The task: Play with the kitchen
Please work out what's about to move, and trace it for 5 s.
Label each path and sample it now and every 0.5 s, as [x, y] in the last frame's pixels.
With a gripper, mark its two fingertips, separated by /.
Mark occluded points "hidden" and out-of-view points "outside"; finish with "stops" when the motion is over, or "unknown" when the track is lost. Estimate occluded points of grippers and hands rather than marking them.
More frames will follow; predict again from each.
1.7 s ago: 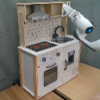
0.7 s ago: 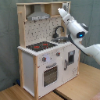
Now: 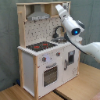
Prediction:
white robot gripper: [57, 7]/[62, 15] [57, 6]/[61, 14] [56, 5]/[59, 14] [55, 6]/[58, 14] [56, 7]/[58, 16] [56, 9]/[58, 18] [59, 9]/[59, 17] [58, 9]/[57, 18] [57, 8]/[56, 17] [60, 7]/[59, 15] [63, 5]/[61, 14]

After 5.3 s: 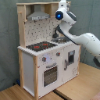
white toy microwave door: [67, 10] [71, 10] [73, 10] [74, 10] [76, 10] [77, 9] stops
white robot gripper: [65, 4]/[63, 13] [69, 4]/[67, 12] [72, 4]/[71, 12] [75, 4]/[74, 13] [79, 4]/[78, 13] [80, 4]/[80, 13] [80, 4]/[79, 13] [79, 4]/[78, 14] [76, 5]/[76, 14] [74, 6]/[75, 15] [72, 6]/[74, 15]

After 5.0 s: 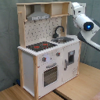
white robot gripper: [72, 6]/[74, 15] [68, 9]/[71, 17] [62, 15]/[66, 23] [56, 24]/[62, 31] [52, 35]/[59, 40] [54, 43]/[62, 45] [55, 51]/[64, 51] [56, 58]/[65, 57] [59, 59]/[68, 58] [63, 58]/[71, 56] [66, 57]/[74, 56]

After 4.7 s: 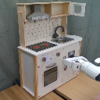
white robot gripper: [64, 57]/[72, 56] [67, 57]/[75, 56] [69, 56]/[77, 54] [69, 55]/[77, 53] [70, 53]/[77, 51] [69, 52]/[75, 50] [67, 52]/[73, 49] [65, 53]/[71, 51] [63, 55]/[69, 52] [60, 55]/[66, 52] [59, 55]/[63, 52]

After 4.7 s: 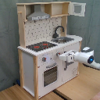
white robot gripper: [59, 55]/[65, 52] [58, 55]/[63, 52] [57, 55]/[61, 53] [57, 54]/[60, 53] [57, 54]/[59, 54] [57, 54]/[59, 54] [57, 53]/[59, 55] [57, 53]/[59, 55] [57, 53]/[59, 55] [58, 53]/[59, 55] [58, 52]/[59, 56]

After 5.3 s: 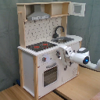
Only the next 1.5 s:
white robot gripper: [57, 51]/[59, 57] [57, 52]/[59, 58] [59, 52]/[60, 60] [60, 52]/[61, 60]

